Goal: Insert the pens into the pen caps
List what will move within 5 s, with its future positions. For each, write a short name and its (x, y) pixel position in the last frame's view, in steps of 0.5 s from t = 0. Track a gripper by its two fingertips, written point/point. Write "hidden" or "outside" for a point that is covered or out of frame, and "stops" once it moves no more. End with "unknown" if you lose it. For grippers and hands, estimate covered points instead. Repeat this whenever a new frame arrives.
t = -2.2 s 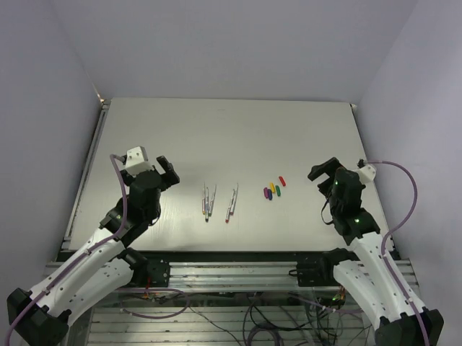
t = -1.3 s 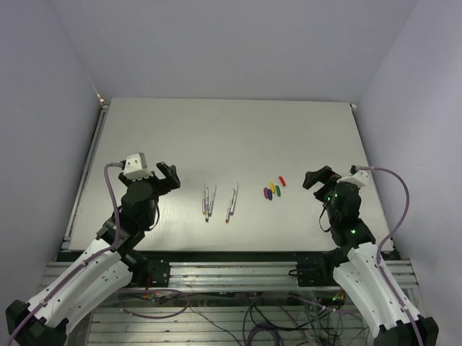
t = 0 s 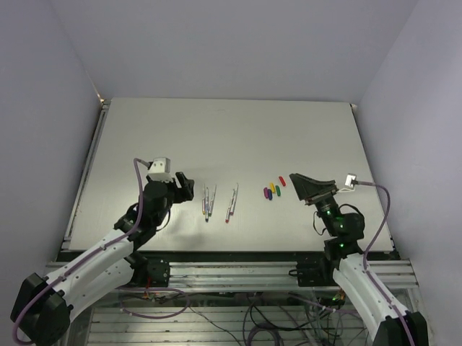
robot's left gripper: (175, 181)/(192, 180) (175, 181)/(195, 180) (184, 184)/(205, 185) (192, 187)/(194, 187) (190, 190)/(198, 191) (193, 194)/(202, 194) (196, 195)/(206, 196) (197, 197)/(205, 197) (195, 199)/(201, 200) (193, 202)/(197, 203) (194, 203)/(196, 203)
robot's right gripper: (292, 174)/(296, 174) (299, 154)/(309, 160) (293, 170)/(303, 173) (292, 171)/(296, 172) (289, 172)/(297, 173) (291, 171)/(298, 172) (292, 172)/(298, 174) (291, 173)/(297, 174) stops

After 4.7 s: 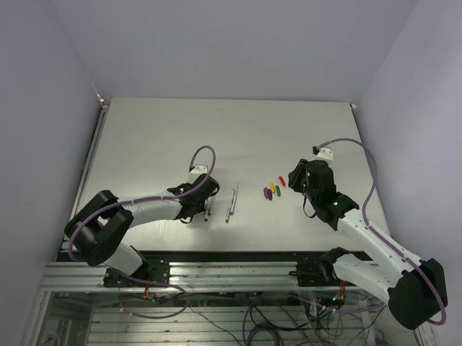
white pen with yellow end: hidden hidden hidden hidden hidden (205, 198) (217, 203) (232, 204) (236, 203) stops
robot's left gripper: (194, 203)/(196, 203) (192, 203)/(198, 204) (193, 205)/(197, 205) (196, 205)/(196, 205) (192, 207)/(192, 207) (197, 201)/(197, 201) (216, 206)/(216, 206) (228, 211)/(228, 211) (232, 212)/(232, 212) stops
robot's right gripper: (290, 174)/(295, 175) (289, 174)/(297, 175) (289, 173)/(297, 175) (288, 174)/(296, 176) (287, 180)/(288, 180) (279, 186)/(283, 186) (272, 184)/(276, 184) stops

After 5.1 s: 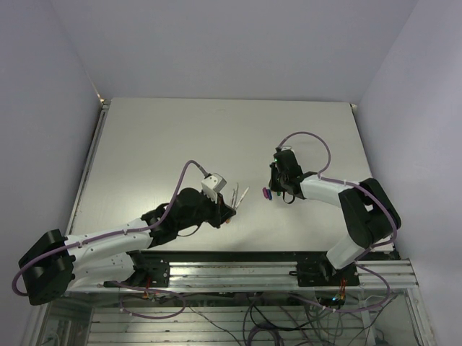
white pen with yellow end: (239, 203) (238, 201) (243, 194) (252, 190) (253, 185) (253, 185) (253, 185) (253, 183) (251, 182) (247, 177) (239, 169)
yellow pen cap: hidden hidden (270, 159) (265, 156) (264, 155) (262, 157) (259, 159) (257, 161) (255, 163) (250, 158) (247, 151)
robot's left gripper: (234, 211)/(234, 211) (233, 210)/(233, 210) (239, 204)/(239, 204) (250, 198)/(250, 198) (251, 193)/(251, 193) (251, 193)/(251, 193) (252, 192)/(252, 192) (251, 192)/(251, 192) (250, 189)/(250, 189) (249, 185)/(249, 185) (237, 174)/(237, 174)
robot's right gripper: (270, 185)/(273, 185) (271, 183)/(273, 183) (269, 159)/(271, 159) (266, 154)/(267, 153) (265, 153)/(266, 152) (264, 155)/(264, 154) (263, 155)/(263, 154) (259, 159)/(259, 158) (256, 162)/(257, 161) (246, 162)/(248, 161) (239, 172)/(240, 171)

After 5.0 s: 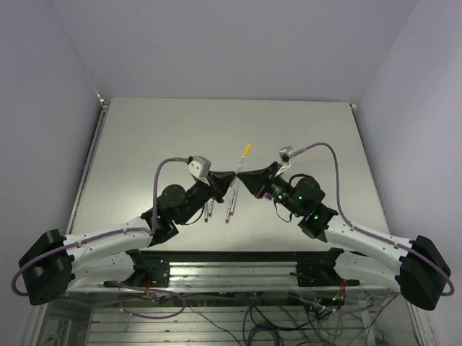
white pen with yellow end: (238, 169) (205, 132) (197, 111) (196, 110) stops
yellow pen cap: (247, 150) (216, 123) (202, 101) (201, 100) (201, 100) (201, 100) (201, 100) (201, 100) (201, 100) (201, 100) hidden
white pen with dark blue end: (206, 204) (203, 206) (196, 207) (193, 207) stops
white pen with green end: (212, 200) (211, 227) (207, 233) (203, 234) stops
robot's left gripper: (236, 172)/(236, 172) (227, 160)/(227, 160) (208, 164)/(208, 164) (193, 146)/(193, 146) (187, 97)/(187, 97) (197, 93)/(197, 93) (193, 104)/(193, 104) (196, 103)/(200, 104) (196, 106)/(202, 107) (195, 111)/(201, 112) (194, 113)/(194, 113)
robot's right gripper: (238, 174)/(239, 174) (241, 184)/(242, 184) (242, 179)/(244, 178) (246, 179)/(249, 179) (246, 180)/(257, 178) (259, 177)/(271, 176) (260, 179)/(271, 178) (251, 181)/(262, 180) (248, 179)/(258, 178) stops

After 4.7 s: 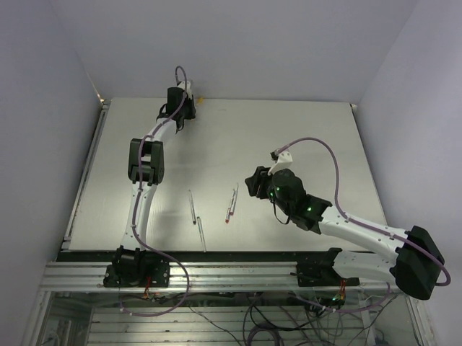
white pen with yellow end: (196, 110) (190, 113) (188, 128) (192, 150) (198, 161) (198, 163) stops
yellow pen cap: (200, 100) hidden hidden hidden hidden hidden (200, 151) stops
robot's left gripper: (195, 112)/(197, 112) (192, 117)/(192, 117) (187, 132)/(187, 132) (195, 154)/(195, 154) (198, 164)/(200, 164) (196, 155)/(200, 155) (185, 175)/(189, 175) (190, 194)/(195, 194) (189, 201)/(194, 201) (187, 204)/(192, 204) (189, 206)/(194, 206)
robot's right gripper: (246, 179)/(257, 178) (246, 179)/(257, 178) (250, 178)/(260, 177) (253, 182)/(263, 181) (253, 185)/(263, 184) (250, 192)/(262, 189) (241, 198)/(253, 194) (239, 203)/(250, 198) (229, 219)/(239, 211) (222, 223)/(232, 215) (221, 225)/(231, 217)

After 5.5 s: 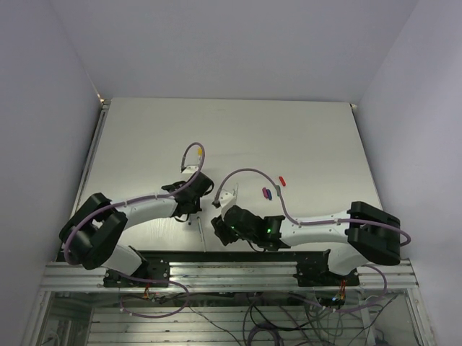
white pen with dark blue end: (190, 208) (182, 204) (176, 201) (175, 202) (175, 204) (178, 205) (187, 206) (210, 211) (224, 213) (227, 213) (228, 213)
white pen with green end: (201, 234) (201, 234) (201, 234) (201, 234) hidden (216, 204) (213, 205) hidden hidden hidden hidden
robot's left gripper: (191, 207)/(191, 207) (181, 200)/(181, 200) (174, 198)/(174, 198) (173, 200)/(173, 200) (174, 201)/(174, 201) (178, 202)/(178, 202) (185, 202)/(185, 202) (212, 209)/(212, 209) (226, 212)/(226, 212) stops
robot's right gripper: (215, 233)/(224, 224) (206, 237)/(215, 228) (198, 237)/(206, 229) (199, 231)/(201, 230) (209, 210)/(211, 209) (213, 201)/(218, 200) (222, 173)/(228, 172) (268, 176)/(271, 176) (269, 185)/(273, 184) (269, 189)/(274, 189) (267, 192)/(271, 192)

